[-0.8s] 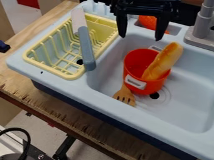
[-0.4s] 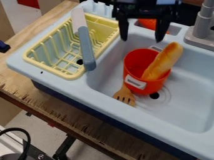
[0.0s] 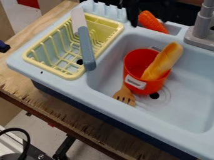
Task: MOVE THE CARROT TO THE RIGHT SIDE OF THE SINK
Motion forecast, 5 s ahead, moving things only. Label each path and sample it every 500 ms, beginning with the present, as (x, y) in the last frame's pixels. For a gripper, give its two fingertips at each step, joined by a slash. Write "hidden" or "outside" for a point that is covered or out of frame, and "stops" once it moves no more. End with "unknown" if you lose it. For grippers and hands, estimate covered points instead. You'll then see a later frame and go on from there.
orange toy carrot: (151, 21) (151, 21) (151, 21) (151, 21) (151, 21) (151, 21) (151, 21) (151, 21) (153, 16) (149, 12) (140, 20)
black robot gripper: (134, 26)/(165, 22) outside outside (138, 16)/(160, 1) (137, 22)/(160, 6) (137, 26)/(156, 12) (137, 25)/(153, 12) (136, 22)/(152, 11) (137, 15)/(153, 6) (130, 9)/(148, 0) (122, 16)/(142, 7)

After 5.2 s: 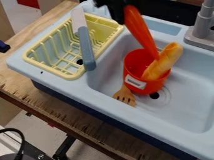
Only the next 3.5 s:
orange toy carrot: (138, 28) (162, 56) (178, 82) (184, 97) (186, 98) (188, 98) (184, 99) (176, 98)
toy bread loaf: (162, 62) (162, 62) (162, 62) (161, 63) (159, 63) (157, 64) (156, 64) (155, 63)
black robot gripper: (121, 24)/(142, 14) (148, 45)/(174, 42) (167, 70)/(193, 72) (173, 87)/(199, 90) (174, 97)/(203, 103) (175, 103)/(209, 111) (174, 95)/(212, 102) (169, 77)/(211, 80)

